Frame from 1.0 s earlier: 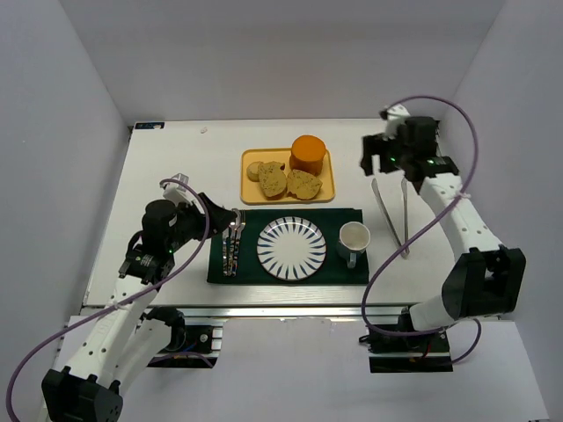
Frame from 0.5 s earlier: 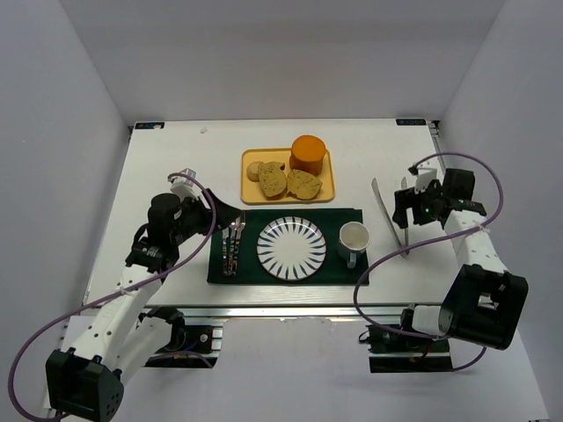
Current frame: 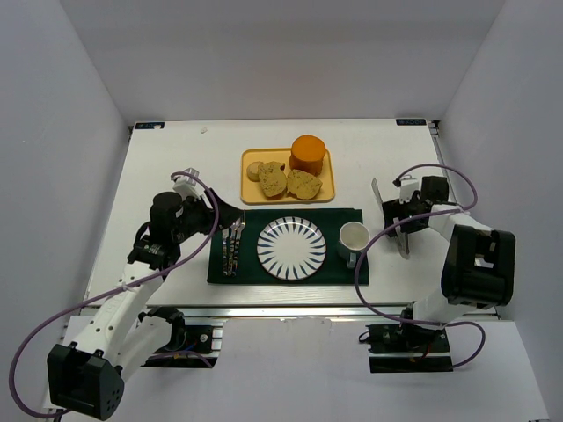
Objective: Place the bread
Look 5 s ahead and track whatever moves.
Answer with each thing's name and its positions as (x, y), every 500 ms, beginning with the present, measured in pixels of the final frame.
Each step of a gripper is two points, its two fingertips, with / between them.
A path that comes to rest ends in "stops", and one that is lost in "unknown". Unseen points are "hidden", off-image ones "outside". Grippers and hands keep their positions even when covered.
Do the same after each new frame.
metal tongs: (395, 215) (393, 216) (373, 195) (352, 178) (342, 185) (342, 185) (343, 175) (326, 217) (332, 232) (333, 218) (396, 199)
seeded bread slice: (304, 185) (304, 185) (304, 185) (304, 185) (303, 185) (303, 185) (297, 170) (278, 225) (284, 250) stops
robot's right gripper: (386, 231)/(410, 225) (394, 225)/(398, 224) (365, 179)/(374, 174) (354, 187)/(363, 181) (347, 194)/(355, 188) (347, 191)/(353, 187) (349, 182)/(353, 179) (339, 220)/(341, 216) (339, 240)/(342, 230) (340, 230)/(344, 220) (401, 199)/(406, 198)

